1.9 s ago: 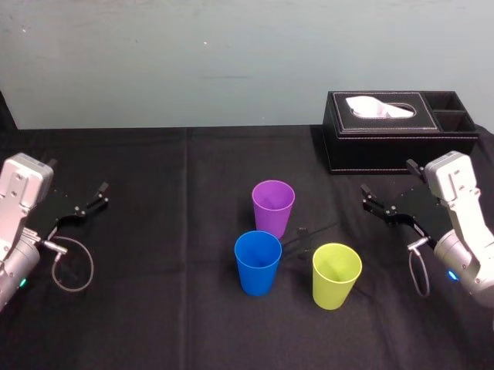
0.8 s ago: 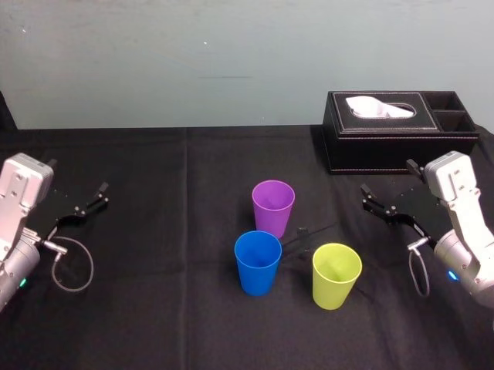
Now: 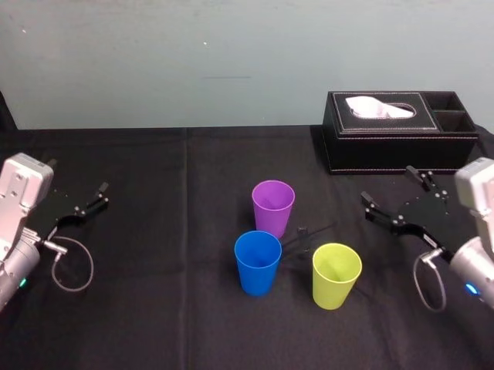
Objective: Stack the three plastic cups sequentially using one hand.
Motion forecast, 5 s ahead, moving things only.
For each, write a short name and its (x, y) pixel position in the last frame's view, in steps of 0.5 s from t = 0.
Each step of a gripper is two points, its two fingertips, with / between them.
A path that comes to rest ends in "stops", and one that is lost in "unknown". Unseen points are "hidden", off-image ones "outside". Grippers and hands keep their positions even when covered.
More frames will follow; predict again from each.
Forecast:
lime green plastic cup: (336, 275) (336, 275) (336, 275) (336, 275) (336, 275) (336, 275) (336, 275) (336, 275) (336, 275) (336, 275) (332, 256)
robot's right gripper: (362, 192)/(403, 168) (385, 214)/(426, 184) (374, 269)/(409, 231) (356, 303)/(387, 265) (348, 306)/(377, 269) (341, 303)/(370, 268) (328, 294)/(357, 260) (307, 283)/(336, 250) (311, 280)/(334, 253) (312, 278)/(334, 254) (317, 267)/(338, 244)

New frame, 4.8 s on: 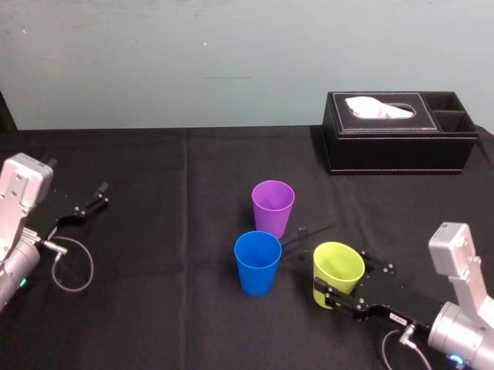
lime green plastic cup: (337, 274) (326, 234) (316, 194) (293, 176) (281, 172) (278, 172) (278, 176) (275, 179) (273, 185) (273, 194) (273, 203)
robot's right gripper: (313, 277)/(335, 253) (316, 245)/(338, 222) (291, 194)/(315, 171) (267, 176)/(291, 154) (257, 173)/(281, 151) (256, 172)/(280, 151) (256, 176)/(280, 155) (253, 180)/(276, 160) (251, 186)/(274, 166) (248, 189)/(279, 162) (248, 189)/(279, 162)

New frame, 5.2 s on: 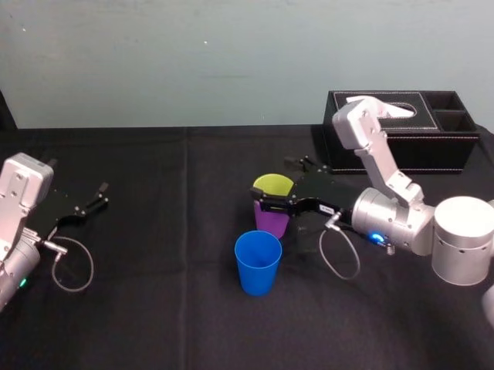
robot's right gripper: (250, 188)/(282, 160) (273, 207)/(303, 175) (284, 267)/(310, 228) (277, 290)/(302, 251) (270, 292)/(294, 254) (258, 286)/(282, 249) (240, 277)/(264, 241) (234, 274)/(257, 240) (237, 270)/(255, 243) stops

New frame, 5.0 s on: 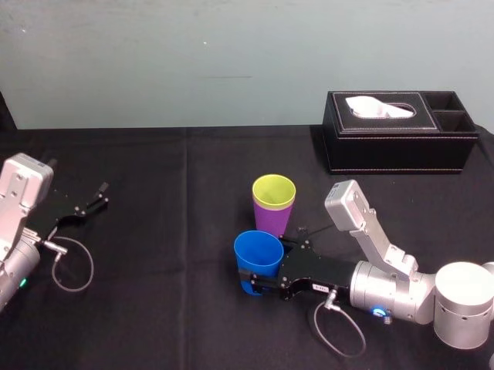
blue plastic cup: (258, 262) (261, 251) (264, 222) (268, 193) (272, 164) (274, 162) (276, 162) (275, 165) (273, 171) (273, 177) (273, 188)
robot's right gripper: (237, 269)/(255, 243) (239, 257)/(258, 231) (247, 223)/(267, 196) (250, 189)/(272, 164) (249, 168)/(271, 146) (252, 164)/(274, 143) (255, 165)/(277, 145) (253, 168)/(275, 148) (252, 174)/(273, 154) (252, 180)/(274, 159) (249, 184)/(278, 155)

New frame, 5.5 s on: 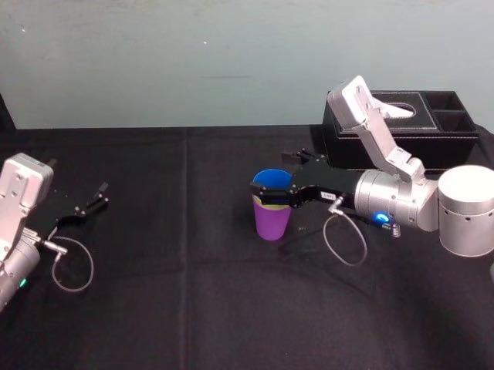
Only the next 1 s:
robot's right gripper: (249, 183)/(278, 155) (301, 166)/(335, 140) (345, 182)/(379, 159)

